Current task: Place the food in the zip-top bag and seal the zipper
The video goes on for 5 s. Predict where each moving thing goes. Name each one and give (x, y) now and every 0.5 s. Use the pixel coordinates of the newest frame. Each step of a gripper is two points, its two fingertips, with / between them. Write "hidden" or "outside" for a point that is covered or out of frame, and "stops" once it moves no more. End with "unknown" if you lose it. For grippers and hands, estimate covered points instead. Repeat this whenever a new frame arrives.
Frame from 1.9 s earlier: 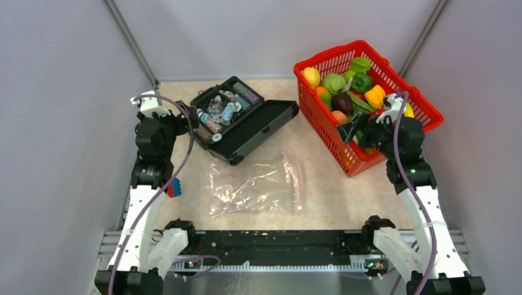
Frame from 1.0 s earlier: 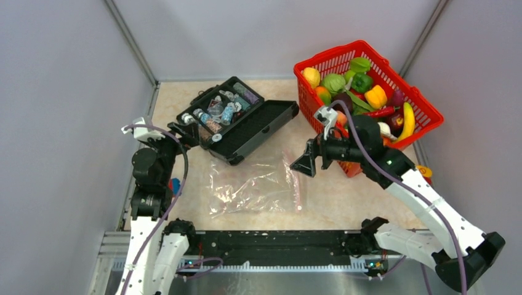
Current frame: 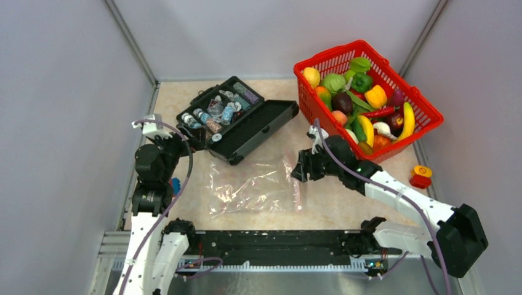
robot's left gripper: (184, 131)/(205, 126) (185, 131)/(205, 126) (186, 131)/(206, 126) (187, 131)/(207, 127) (194, 132)/(213, 130) (220, 137)/(236, 140) (260, 149)/(278, 156) (261, 144)/(282, 147) (267, 150)/(287, 154) stops
robot's right gripper: (292, 174)/(303, 170) (294, 178)/(300, 177) (295, 181)/(299, 181) (295, 180)/(297, 180) (294, 182)/(294, 182) (288, 184)/(288, 184) (287, 183)/(287, 183) (286, 182)/(286, 182) (287, 176)/(287, 176) (285, 175)/(285, 175) (284, 171)/(284, 171)

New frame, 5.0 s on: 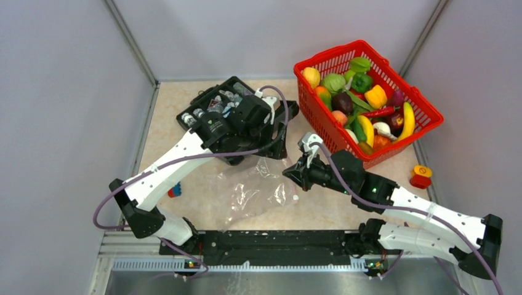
robot's left gripper: (265, 151)/(286, 155) (270, 156)/(286, 159) (277, 157)/(277, 157) (272, 160)/(272, 160) (268, 168)/(268, 168) (272, 165)/(272, 165) (269, 162)/(276, 164) (272, 167)/(272, 167) (272, 162)/(272, 162) stops
robot's right gripper: (283, 172)/(283, 172) (281, 167)/(281, 167) (280, 170)/(280, 169) (294, 160)/(307, 154) (288, 157)/(303, 155) (282, 166)/(290, 164) (284, 164)/(284, 164) (286, 162)/(286, 162) (296, 155)/(305, 152) (335, 107)/(354, 108) (368, 96)/(388, 105)

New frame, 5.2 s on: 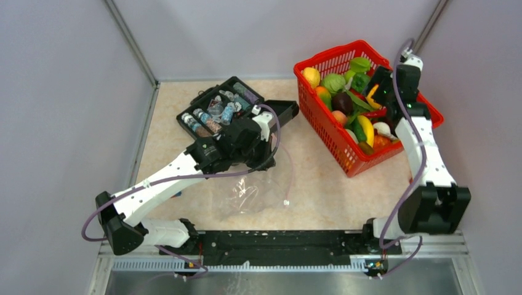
clear zip-top bag: (252, 181) (252, 181) (252, 181) (252, 181) (252, 181) (252, 181) (256, 181) (257, 181) (258, 181) (262, 179) (268, 177)
light green cabbage: (334, 84) (334, 84) (334, 84) (336, 83) (341, 85) (350, 86) (328, 120) (300, 163) (291, 171) (288, 169) (291, 167)
yellow lemon: (311, 77) (311, 77) (311, 77) (311, 77) (315, 79) (330, 87) stops
robot's right gripper: (366, 87)/(385, 95) (337, 70)/(354, 74) (323, 79)/(341, 80) (324, 83)/(339, 84) (341, 76)/(351, 78) (349, 78)/(358, 80) (326, 117)/(332, 114) (296, 161)/(298, 156) (288, 167)/(293, 161) (284, 167)/(293, 159) (285, 166)/(298, 153)

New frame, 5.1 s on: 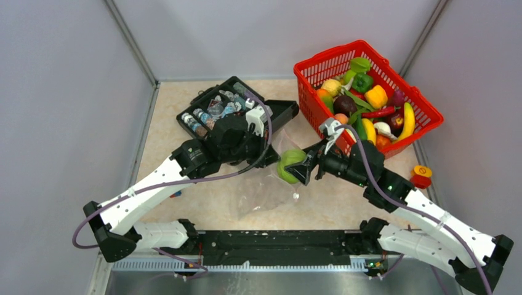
light green cabbage: (292, 166) (281, 178) (239, 188) (252, 191) stops
dark purple round eggplant: (345, 106) (345, 106) (345, 106) (345, 106) (345, 106) (345, 105) (348, 103) (351, 99) (343, 103) (324, 125) (306, 147)
robot's right gripper: (286, 166)/(299, 152) (282, 166)/(297, 152) (302, 146)/(322, 136) (344, 104)/(374, 107) (350, 92)/(375, 97) (338, 101)/(352, 103) (347, 97)/(361, 100) (350, 96)/(363, 101) (339, 99)/(350, 98) (318, 135)/(322, 127) (294, 162)/(295, 152)

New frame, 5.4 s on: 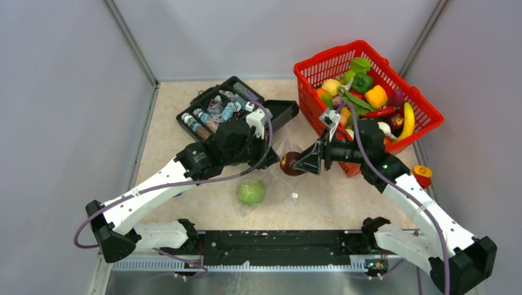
dark purple round eggplant: (292, 163) (291, 161) (281, 177) (270, 192) stops
green bell pepper: (362, 82) (362, 82) (362, 82) (362, 82) (362, 82) (362, 82) (362, 82) (360, 84) (354, 99) (355, 103) (352, 105)
robot's right gripper: (294, 164)/(300, 155) (292, 161)/(300, 153) (291, 163)/(299, 150) (308, 146)/(323, 133) (353, 98)/(380, 99) (357, 87)/(382, 90) (356, 77)/(378, 83) (356, 76)/(372, 80) (344, 92)/(360, 94) (350, 98)/(366, 99) (349, 99)/(363, 98)

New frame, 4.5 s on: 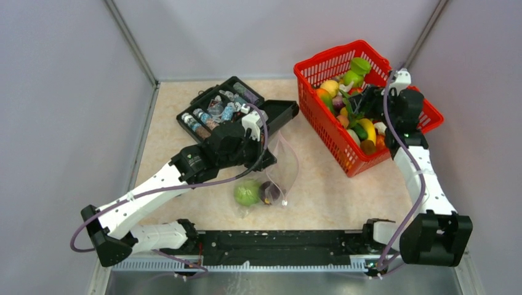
green bell pepper: (356, 103) (352, 105) (337, 113) (309, 140) (294, 162) (297, 158) (294, 154) (296, 156) (291, 160) (276, 167) (251, 170)
robot's left gripper: (277, 160)/(277, 160) (276, 160)/(276, 160) (277, 160)/(277, 160) (277, 159)/(277, 159) (278, 159)/(278, 159) (278, 158)/(278, 158) (278, 158)/(278, 158) (278, 158)/(278, 158) (278, 158)/(278, 158) (278, 158)/(278, 158) (269, 152)/(269, 152)
robot's right gripper: (350, 98)/(366, 99) (349, 100)/(363, 98) (333, 115)/(339, 105) (308, 144)/(310, 131) (291, 163)/(294, 151) (291, 156)/(300, 148) (287, 150)/(297, 143) (285, 156)/(297, 148) (282, 153)/(294, 145) (279, 150)/(293, 140) (309, 135)/(326, 127)

